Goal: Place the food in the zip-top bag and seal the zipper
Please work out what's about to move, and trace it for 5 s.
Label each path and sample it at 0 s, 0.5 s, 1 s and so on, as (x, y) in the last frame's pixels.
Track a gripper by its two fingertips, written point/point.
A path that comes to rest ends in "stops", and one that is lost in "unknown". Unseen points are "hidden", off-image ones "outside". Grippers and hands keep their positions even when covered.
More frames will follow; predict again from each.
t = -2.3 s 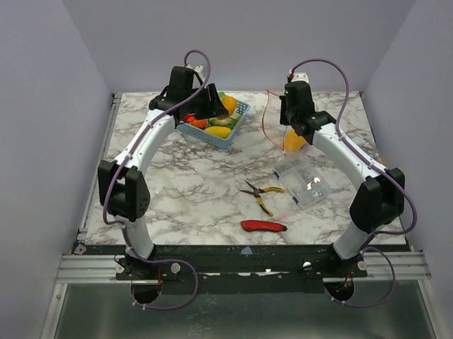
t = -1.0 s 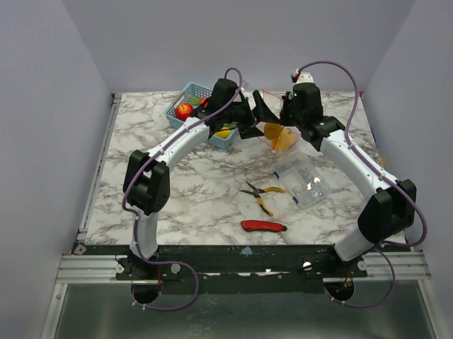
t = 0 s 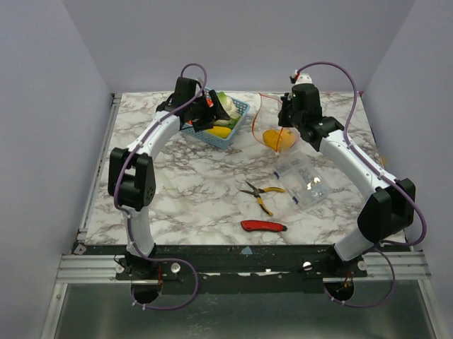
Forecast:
blue plastic basket: (211, 118) (211, 119) (210, 125) (207, 131) (204, 132) (204, 132) (204, 132) (205, 133) (205, 138) stops
white toy cauliflower: (226, 109) (226, 111) (224, 117) (222, 125) (220, 127) (219, 128) (219, 125) (221, 130) (218, 140) (215, 147) (216, 149)
orange toy pumpkin: hidden (197, 121) hidden hidden (195, 136) (195, 136) (194, 136) (193, 136) (191, 140) hidden (190, 142)
orange toy carrot: (210, 103) hidden (208, 110) (205, 115) (206, 117) (207, 117) (206, 118) hidden hidden hidden hidden
red toy apple: (187, 116) hidden hidden hidden hidden hidden (183, 126) (184, 127) (187, 128) stops
yellow oblong toy squash: (218, 131) (218, 133) (215, 140) (210, 148) (210, 148) (210, 148) (210, 148) (210, 149) (201, 156) (195, 161) (195, 161)
green toy cucumber: (225, 125) (225, 127) (222, 134) (217, 143) (216, 143) (216, 143) (216, 143) (215, 144) (209, 153) (205, 160) (205, 160)
robot's left gripper: (213, 127)/(229, 118) (212, 128)/(229, 121) (206, 140)/(223, 134) (199, 134)/(217, 129) (209, 112)/(230, 109) (210, 116)/(228, 114) (219, 115)/(219, 115) (222, 114)/(222, 115) (221, 129)/(222, 129) (208, 133)/(226, 134) (207, 141)/(227, 143)

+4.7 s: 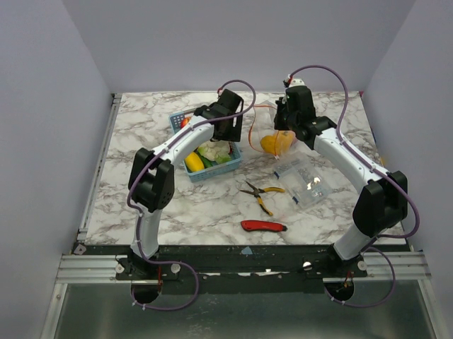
clear zip-top bag with red zipper: (273, 131) (273, 131) (273, 131) (273, 131) (272, 131) (271, 131) (265, 130) (260, 130) (256, 129) stops
golden-orange toy fruit: (270, 144) (270, 144) (270, 144) (270, 144) (270, 144) (269, 144) (266, 144) (263, 144) (261, 144) (258, 145) (256, 146)
yellow toy pepper: (284, 142) (284, 142) (284, 142) (284, 142) (284, 142) (283, 142) (277, 141) (271, 140) (267, 140) hidden hidden
white toy cauliflower: (215, 148) (216, 150) (217, 150) (220, 143) (223, 135) (228, 129) (237, 129) (246, 129) (253, 129) (252, 131) (252, 133)
purple toy onion: (290, 138) (290, 138) (290, 138) (290, 138) (290, 138) (289, 138) (282, 138) (274, 137) (270, 137) hidden hidden
robot's left gripper: (212, 137)/(232, 139) (206, 145)/(227, 148) (205, 145)/(228, 149) (209, 145)/(226, 148) (215, 143)/(216, 143) (217, 131)/(218, 131) (233, 144)/(234, 144) (245, 127)/(246, 127) (240, 130)/(240, 130) (235, 133)/(236, 133) (238, 137)/(252, 133)
robot's right gripper: (276, 119)/(276, 119) (274, 120)/(274, 120) (274, 120)/(274, 120) (273, 120)/(273, 120) (273, 120)/(273, 120) (272, 120)/(272, 120) (268, 119)/(268, 119) (263, 119)/(263, 119) (258, 115)/(258, 115) (254, 117)/(254, 117) (257, 114)/(257, 114)

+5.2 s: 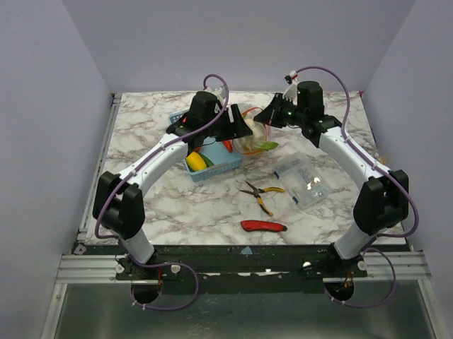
clear zip-top bag with red zipper: (253, 131) (255, 134) (257, 136) (258, 136) (274, 120) (275, 131) (283, 125) (275, 123) (280, 126) stops
golden-orange toy fruit: (255, 147) (256, 148) (258, 149) (259, 149) (278, 137) (276, 149) (283, 140) (271, 136) (280, 142) stops
yellow toy pepper: hidden hidden hidden hidden (286, 138) (284, 149) (294, 142) (281, 139) (288, 143) stops
white toy cauliflower: (252, 133) (255, 136) (256, 138) (256, 138) (269, 117) (269, 131) (278, 123) (270, 120) (274, 126) stops
purple toy onion: hidden (269, 135) (272, 136) (273, 137) (289, 132) (289, 142) (301, 135) (289, 133) (295, 136) stops
robot's left gripper: (237, 135)/(251, 132) (233, 141)/(239, 140) (235, 148)/(239, 147) (242, 147)/(243, 147) (265, 130)/(266, 130) (263, 138)/(263, 137) (237, 129)/(246, 124) (202, 140)/(217, 139) (186, 133)/(209, 134) (182, 138)/(204, 142) (184, 139)/(198, 142)
robot's right gripper: (255, 118)/(255, 118) (256, 120)/(256, 120) (257, 120)/(257, 120) (259, 120)/(259, 120) (288, 86)/(288, 86) (284, 104)/(284, 104) (286, 95)/(286, 95) (284, 98)/(284, 98) stops

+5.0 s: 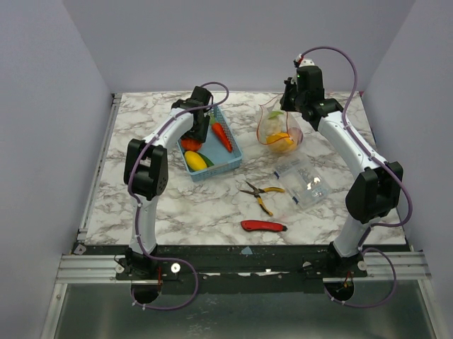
blue plastic basket: (205, 142) (205, 142) (205, 142) (205, 142) (205, 142) (205, 142) (205, 142) (205, 142) (199, 148) (194, 151) (194, 151)
orange toy pumpkin: (191, 143) (204, 127) (256, 126) (272, 131) (276, 130) (281, 130) stops
orange toy carrot: (222, 136) (222, 136) (222, 136) (222, 136) (222, 136) (222, 136) (222, 136) (222, 136) (215, 141) (211, 145) (213, 146)
red toy apple: hidden (189, 130) hidden (188, 126) hidden hidden hidden hidden (183, 130) hidden (180, 131)
yellow oblong toy squash: (195, 161) (195, 161) (195, 161) (195, 161) (195, 161) (195, 161) (195, 161) (195, 161) (186, 169) (180, 170) (180, 170)
green toy cucumber: (205, 160) (205, 160) (205, 160) (205, 160) (205, 160) (205, 160) (205, 160) (205, 160) (197, 167) (189, 169) (189, 169)
robot's left gripper: (184, 140)/(197, 142) (190, 123)/(206, 124) (244, 125)/(257, 127) (258, 115)/(274, 116) (249, 125)/(268, 127) (214, 137)/(234, 139) (217, 147)/(229, 140) (218, 145)/(226, 133) (212, 159)/(221, 147) (201, 158)/(212, 148) (208, 157)/(217, 152)

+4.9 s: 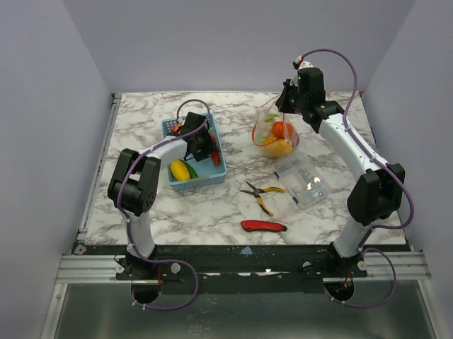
clear zip-top bag with red zipper: (276, 131) (276, 131) (275, 131) (272, 132) (269, 133) (266, 134) (264, 136) (264, 137) (263, 134) (260, 130) (257, 130)
golden-orange toy fruit: (273, 146) (273, 146) (272, 147) (269, 148) (265, 150) (263, 151) (262, 153) (262, 154) (263, 151) (262, 148) (260, 148)
yellow toy pepper: (285, 148) (285, 148) (284, 149) (281, 149) (278, 150) (275, 151) (272, 151) (271, 153) (271, 150) stops
white toy cauliflower: (268, 129) (268, 129) (267, 129) (264, 130) (261, 132) (259, 133) (257, 135) (255, 136) (254, 135) (250, 135) (246, 139)
orange toy pumpkin: (282, 130) (282, 130) (281, 130) (279, 131) (275, 132) (273, 134) (270, 135) (270, 135) (269, 133) stops
orange toy carrot: (214, 146) (210, 147) (226, 146) (245, 142) (257, 137) (256, 135) (256, 134) (256, 138) (256, 135) (256, 130) (255, 129)
purple toy onion: (292, 140) (292, 140) (292, 140) (290, 140) (287, 141) (283, 142) (280, 142) (279, 143) (278, 141) (276, 141) (274, 143)
robot's left gripper: (208, 156)/(217, 151) (207, 158)/(212, 155) (210, 150)/(215, 149) (243, 163)/(245, 161) (256, 147)/(256, 142) (256, 136)/(256, 131) (247, 142)/(252, 127) (233, 145)/(241, 141) (242, 149)/(242, 149) (246, 125)/(247, 125) (243, 132)/(243, 131)
robot's right gripper: (277, 103)/(277, 103) (277, 103)/(277, 103) (275, 104)/(275, 104) (269, 106)/(269, 106) (264, 108)/(264, 108) (261, 109)/(261, 109) (261, 109)/(261, 109) (260, 110)/(260, 110) (259, 111)/(259, 111) (268, 91)/(268, 91) (257, 114)/(262, 114)

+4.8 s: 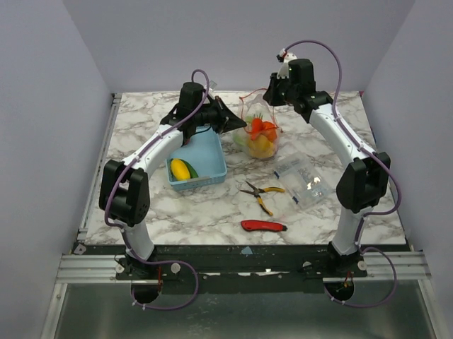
clear zip-top bag with red zipper: (258, 129) (255, 132) (255, 131) (254, 130) (255, 130) (256, 130) (256, 132) (256, 135) stops
golden-orange toy fruit: (260, 146) (259, 150) (257, 149) (256, 148) (254, 147) (254, 147) (255, 146) (254, 145) (253, 146) (251, 146) (249, 146)
orange toy pumpkin: (268, 131) (263, 133) (263, 132) (263, 132) (263, 132) (263, 133) (264, 134) (263, 135) stops
orange toy carrot: (256, 126) (253, 131) (253, 129) (253, 128) (254, 128) (254, 129) (249, 130) (249, 131) stops
robot's left gripper: (245, 123)/(245, 123) (242, 131)/(242, 131) (241, 129)/(241, 129) (241, 127)/(241, 127) (234, 126)/(237, 124) (257, 125)/(264, 139) (269, 111)/(270, 131) (271, 124)/(270, 135) (269, 130)/(269, 130) (269, 130)/(269, 131) (265, 115)/(266, 126)
robot's right gripper: (262, 98)/(263, 98) (264, 124)/(281, 122) (270, 146)/(284, 137) (270, 140)/(274, 137) (272, 137)/(272, 137) (276, 129)/(276, 129) (278, 129)/(278, 129) (276, 130)/(276, 130) (277, 130)/(277, 130) (270, 135)/(271, 134) (270, 132)/(270, 132)

